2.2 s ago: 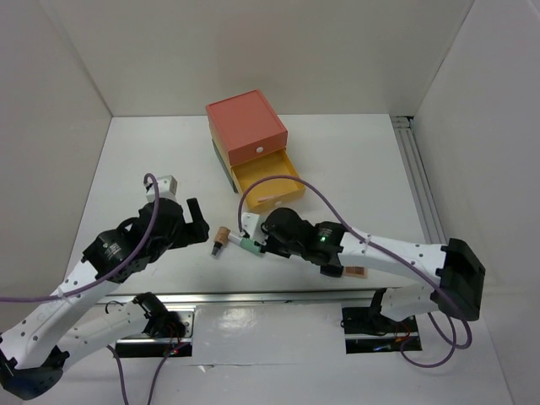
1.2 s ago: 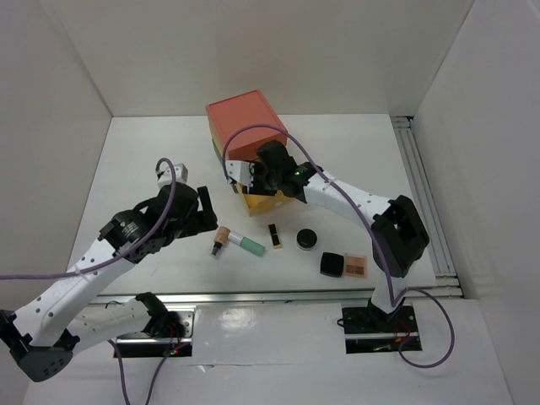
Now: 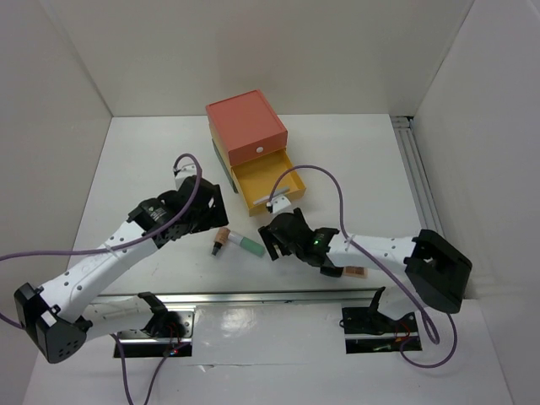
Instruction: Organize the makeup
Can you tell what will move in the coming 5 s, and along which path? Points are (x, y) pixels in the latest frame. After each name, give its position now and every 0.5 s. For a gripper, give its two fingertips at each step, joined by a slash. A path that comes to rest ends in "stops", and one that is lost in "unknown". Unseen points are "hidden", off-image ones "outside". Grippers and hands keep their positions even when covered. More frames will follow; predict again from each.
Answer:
coral-topped drawer cabinet: (247, 138) (247, 138) (247, 138) (247, 138) (247, 138) (247, 138) (249, 137) (251, 136) (255, 132) stops
yellow drawer: (267, 181) (267, 181) (267, 181) (267, 181) (267, 181) (267, 181) (266, 177) (265, 173) (258, 148) (257, 142) (257, 142)
green drawer: (249, 165) (249, 165) (249, 165) (249, 165) (249, 165) (249, 165) (250, 163) (251, 161) (255, 156) stops
black and gold lipstick: (274, 235) hidden hidden (265, 218) (261, 175) (270, 184) (270, 181) (268, 179) hidden hidden hidden
robot's left gripper: (194, 222)/(223, 216) (193, 222)/(222, 215) (191, 222)/(220, 215) (188, 218)/(217, 210) (182, 167)/(209, 154) (204, 137)/(227, 126) (219, 133)/(232, 127) (221, 130)/(231, 125) (224, 125)/(233, 121) stops
robot's right gripper: (271, 245)/(293, 233) (267, 238)/(282, 230) (272, 236)/(278, 234) (264, 227)/(270, 223) (264, 178)/(270, 174) (256, 177)/(281, 162) (287, 222)/(297, 215) (275, 199)/(278, 197) (261, 165)/(267, 163) (264, 168)/(279, 164) (262, 175)/(278, 170)

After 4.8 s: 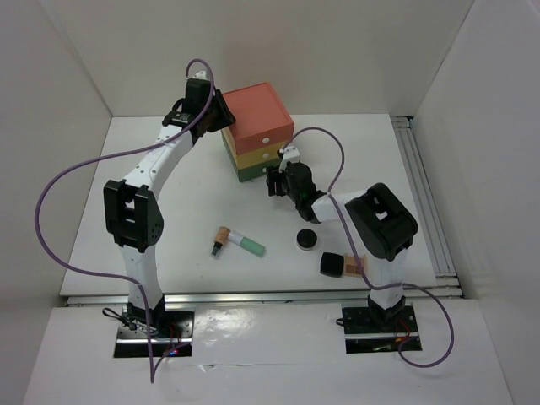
green drawer: (256, 154) (256, 154) (256, 154) (263, 171) (267, 186) stops
robot's left gripper: (226, 124)/(235, 120) (226, 124)/(235, 120) (226, 124)/(235, 120) (226, 124)/(235, 120) (226, 124)/(236, 120) (214, 137)/(238, 130) (194, 209)/(221, 202) (183, 235)/(210, 226) (184, 238)/(211, 228) (193, 242)/(219, 233) (205, 243)/(228, 239)
robot's right gripper: (267, 180)/(283, 175) (258, 173)/(274, 168) (262, 170)/(267, 168) (270, 186)/(275, 185) (269, 215)/(281, 208) (272, 214)/(296, 203) (289, 233)/(314, 225) (298, 242)/(316, 236) (281, 213)/(300, 207) (261, 193)/(279, 187) (257, 189)/(282, 181)

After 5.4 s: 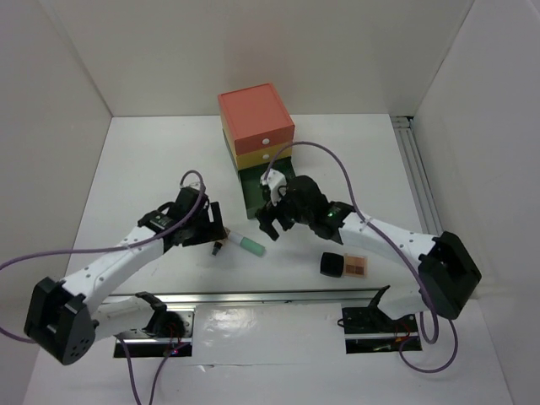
mint green tube with white cap: (246, 244) (246, 243) (246, 242) hidden hidden (269, 191) (269, 191) (268, 192) stops
tan foundation tube with black cap: (220, 240) (220, 240) (222, 241) (227, 243) (232, 244) (234, 245) (231, 243) (240, 236) (265, 206) hidden hidden
robot's left gripper: (202, 239)/(225, 234) (189, 244)/(213, 236) (189, 246)/(213, 238) (198, 237)/(222, 232) (201, 237)/(225, 232) (215, 238)/(239, 237) (220, 247)/(242, 248) (233, 236)/(246, 237) (255, 209)/(269, 212) (269, 184)/(282, 186) (269, 181)/(292, 184)
robot's right gripper: (260, 227)/(278, 206) (245, 259)/(255, 237) (255, 248)/(260, 240) (265, 197)/(272, 190) (269, 196)/(276, 189) (267, 181)/(289, 164) (287, 186)/(313, 173) (294, 193)/(321, 182) (316, 190)/(346, 188) (332, 195)/(362, 202) (328, 220)/(357, 228)

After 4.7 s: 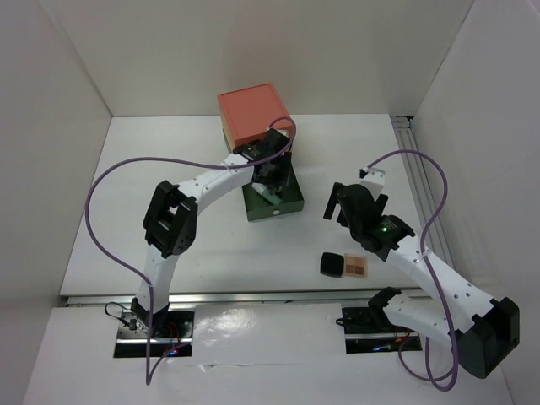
square black compact: (332, 264) (332, 264) (332, 264) (328, 260) (312, 240) (296, 220) hidden (287, 192) stops
robot's left gripper: (268, 182)/(285, 184) (266, 184)/(290, 187) (232, 206)/(260, 211) (217, 219)/(246, 221) (212, 221)/(241, 222) (207, 222)/(236, 222) (202, 229)/(231, 228) (199, 229)/(229, 228) (203, 230)/(232, 230) (207, 229)/(236, 229) (208, 230)/(236, 230)
robot's right gripper: (332, 206)/(362, 214) (322, 231)/(350, 238) (319, 250)/(347, 257) (318, 259)/(346, 266) (314, 263)/(339, 267) (301, 243)/(324, 245) (262, 175)/(283, 175) (266, 177)/(292, 176) (328, 226)/(355, 234) (345, 249)/(369, 265) (347, 256)/(367, 277)

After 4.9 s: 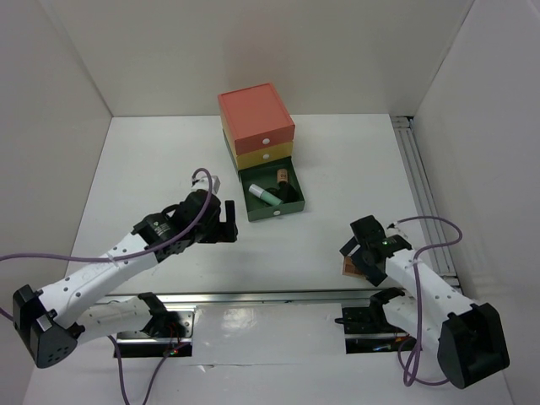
green drawer: (271, 191) (271, 191) (271, 191) (271, 191) (271, 191) (271, 191) (271, 191) (271, 190) (269, 185) (268, 179) (269, 176)
round black-lidded jar: (272, 195) (272, 195) (272, 195) (272, 195) (272, 195) (272, 195) (272, 195) (272, 195) (269, 191) (265, 184) (264, 182)
mint green tube with white cap: (266, 195) (266, 195) (266, 195) (266, 195) (264, 196) (262, 198) (262, 198) (262, 198) (257, 189) (249, 180) (250, 178)
tan foundation tube with black cap: (283, 182) (283, 182) (283, 182) (283, 182) hidden hidden (283, 181) (283, 181) hidden hidden (283, 167)
brown eyeshadow palette: (354, 266) (352, 264) (345, 252) (320, 226) (280, 190) (262, 179) (262, 179) (262, 178) (262, 175) (262, 169) (262, 167)
robot's left gripper: (208, 230)/(236, 230) (208, 230)/(236, 230) (208, 230)/(236, 230) (206, 229)/(234, 228) (200, 222)/(229, 219) (198, 187)/(227, 179) (217, 125)/(238, 115) (229, 124)/(236, 120) (228, 122)/(235, 119) (229, 119)/(235, 117) (228, 118)/(234, 116)
robot's right gripper: (347, 256)/(367, 277) (342, 255)/(365, 273) (338, 254)/(357, 265) (298, 210)/(319, 213) (258, 181)/(282, 179) (271, 177)/(298, 174) (291, 215)/(307, 212) (276, 231)/(290, 227) (270, 209)/(276, 207) (275, 197)/(279, 196) (269, 201)/(278, 198)

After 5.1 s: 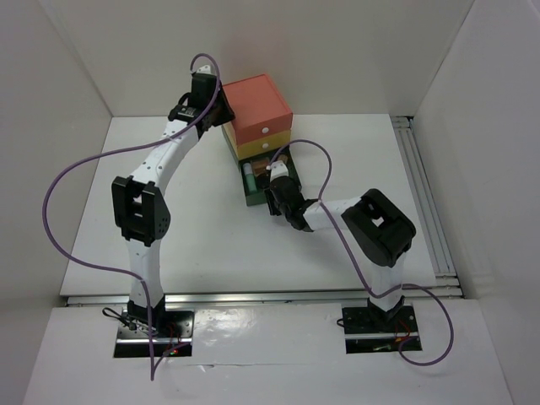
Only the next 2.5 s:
green drawer: (269, 175) (270, 173) (268, 167) (266, 161) (261, 152) (256, 143)
round black-lidded jar: (264, 181) (265, 178) (266, 172) (264, 167) hidden hidden
tan foundation tube with black cap: (283, 167) (282, 164) (279, 158) (276, 154) hidden hidden
brown eyeshadow palette: (262, 167) (261, 165) (259, 160) (257, 155) hidden hidden
robot's left gripper: (228, 117)/(234, 115) (228, 117)/(233, 115) (228, 116)/(234, 115) (229, 116)/(234, 115) (229, 115)/(234, 114) (214, 124)/(237, 118)
robot's right gripper: (270, 201)/(278, 199) (278, 195)/(280, 194) (293, 178)/(296, 178) (280, 178)/(283, 177) (268, 150)/(273, 150) (280, 149)/(289, 150)

